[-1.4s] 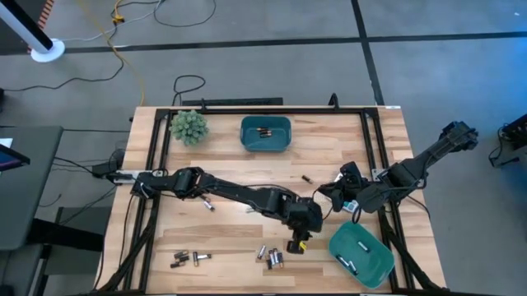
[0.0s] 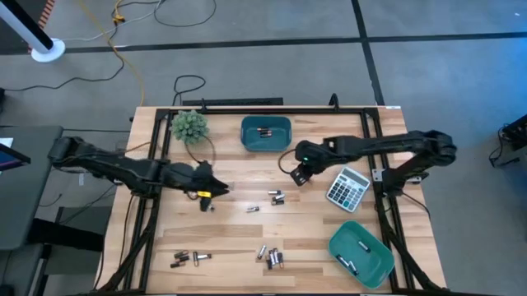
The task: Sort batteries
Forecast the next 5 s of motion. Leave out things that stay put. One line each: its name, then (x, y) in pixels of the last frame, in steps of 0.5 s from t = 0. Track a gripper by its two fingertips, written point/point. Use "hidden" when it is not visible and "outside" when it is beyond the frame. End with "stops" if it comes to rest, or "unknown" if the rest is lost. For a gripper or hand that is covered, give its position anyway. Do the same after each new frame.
black and copper battery: (307, 179) (307, 179) hidden hidden hidden hidden hidden hidden hidden hidden (266, 132)
robot's left gripper: (228, 187)/(229, 191) (218, 182)/(218, 186) (216, 184)/(217, 187) (215, 184)/(216, 188) (215, 184)/(216, 188) (215, 184)/(216, 188) (214, 184)/(215, 188) (214, 184)/(214, 189) (214, 184)/(214, 189) (211, 185)/(212, 189) (202, 183)/(205, 185)
robot's right gripper: (298, 173)/(303, 170) (306, 180)/(309, 176) (308, 184)/(309, 184) (312, 169)/(312, 169) (294, 136)/(295, 135) (265, 127)/(265, 127) (265, 136)/(265, 136) (265, 132)/(265, 132) (260, 131)/(260, 131) (250, 159)/(250, 159) (264, 183)/(264, 183)

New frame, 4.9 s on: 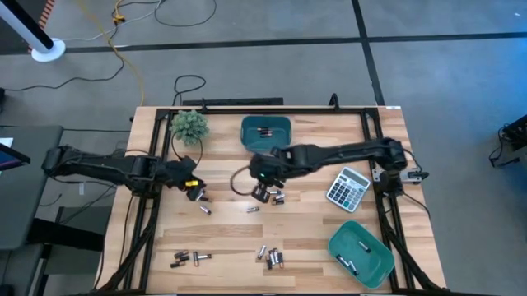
robot's left gripper: (204, 182)/(206, 185) (197, 169)/(200, 172) (190, 167)/(194, 171) (187, 171)/(193, 176) (187, 176)/(190, 178) (191, 175)/(192, 176) (217, 163)/(218, 164) (247, 128)/(249, 129) (266, 131)/(266, 132) (264, 137)/(265, 139) (263, 137)/(264, 140)
robot's right gripper: (259, 179)/(259, 179) (293, 187)/(293, 187) (297, 195)/(297, 195) (297, 195)/(297, 195) (297, 195)/(297, 195) (307, 195)/(307, 195) (319, 192)/(319, 192) (318, 185)/(318, 185) (315, 174)/(315, 174) stops

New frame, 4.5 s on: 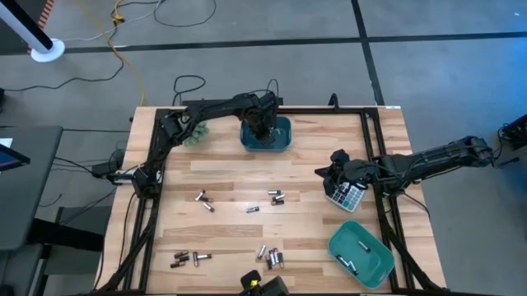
black and copper battery: (278, 202) (278, 202) (278, 202) (278, 202) (278, 202) (278, 202) (278, 203) (279, 205) (284, 215) (290, 225) (295, 234)
robot's left gripper: (264, 137)/(265, 139) (263, 137)/(264, 140) (265, 133)/(267, 136) (260, 168)/(261, 171) (228, 199)/(231, 202) (217, 210)/(219, 213) (211, 218)/(213, 222) (204, 223)/(206, 227) (202, 220)/(203, 225) (204, 218)/(204, 223) (221, 214)/(221, 219)
robot's right gripper: (315, 172)/(315, 172) (315, 170)/(315, 170) (315, 170)/(315, 170) (314, 175)/(314, 175) (314, 183)/(314, 183) (300, 194)/(300, 194) (272, 193)/(274, 187) (274, 198)/(276, 189) (275, 194)/(276, 193) (273, 188)/(273, 187) (309, 207)/(309, 206)

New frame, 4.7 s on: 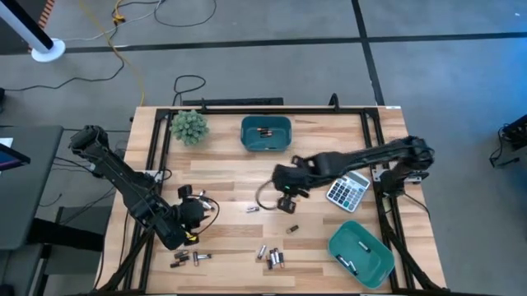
black and copper battery: (292, 229) (296, 237) (300, 242) stops
robot's left gripper: (209, 211)/(210, 216) (229, 219)/(228, 224) (237, 216)/(236, 221) (238, 215)/(236, 220) (237, 215)/(236, 220) (240, 210)/(240, 214) (235, 207)/(236, 211) (235, 206)/(236, 210) (232, 205)/(233, 209) stops
robot's right gripper: (282, 191)/(282, 190) (332, 219)/(332, 218) (354, 248)/(355, 248) (348, 252)/(349, 251) (347, 254)/(352, 249) (348, 244)/(352, 240) (329, 208)/(333, 203) (296, 199)/(298, 193) (282, 197)/(282, 191) (282, 201)/(279, 193) (284, 202)/(281, 196)

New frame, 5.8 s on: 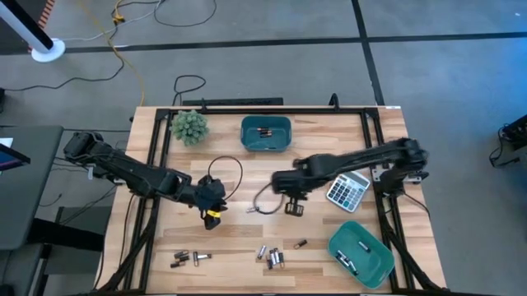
robot's left gripper: (227, 204)/(228, 208) (229, 197)/(230, 201) (231, 191)/(232, 195) (231, 189)/(232, 193) (231, 190)/(231, 194) (216, 192)/(216, 196) (212, 194)/(211, 198) (209, 199)/(209, 203) (213, 196)/(213, 198) (230, 185)/(231, 187) (248, 176)/(248, 178)
robot's right gripper: (292, 193)/(292, 192) (333, 214)/(334, 213) (350, 243)/(351, 243) (345, 255)/(346, 254) (344, 257)/(350, 253) (350, 250)/(358, 244) (348, 241)/(357, 236) (349, 240)/(357, 235) (351, 239)/(359, 234) (343, 212)/(348, 204) (346, 198)/(348, 191)

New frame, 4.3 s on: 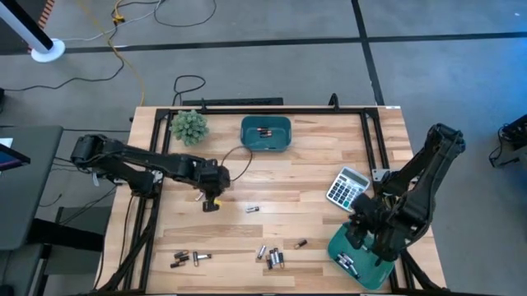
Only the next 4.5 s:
robot's left gripper: (222, 189)/(222, 191) (244, 179)/(244, 180) (258, 154)/(259, 156) (267, 135)/(267, 137) (266, 139)/(266, 140) (266, 135)/(266, 139) (263, 129)/(264, 133) (241, 134)/(243, 137) (215, 171)/(217, 173) (204, 209)/(205, 210)
robot's right gripper: (343, 224)/(349, 217) (348, 198)/(351, 190) (341, 185)/(343, 180) (332, 174)/(336, 170) (324, 163)/(328, 160) (322, 161)/(326, 158) (322, 162)/(326, 159) (322, 171)/(325, 167) (322, 179)/(325, 174) (324, 188)/(326, 183)

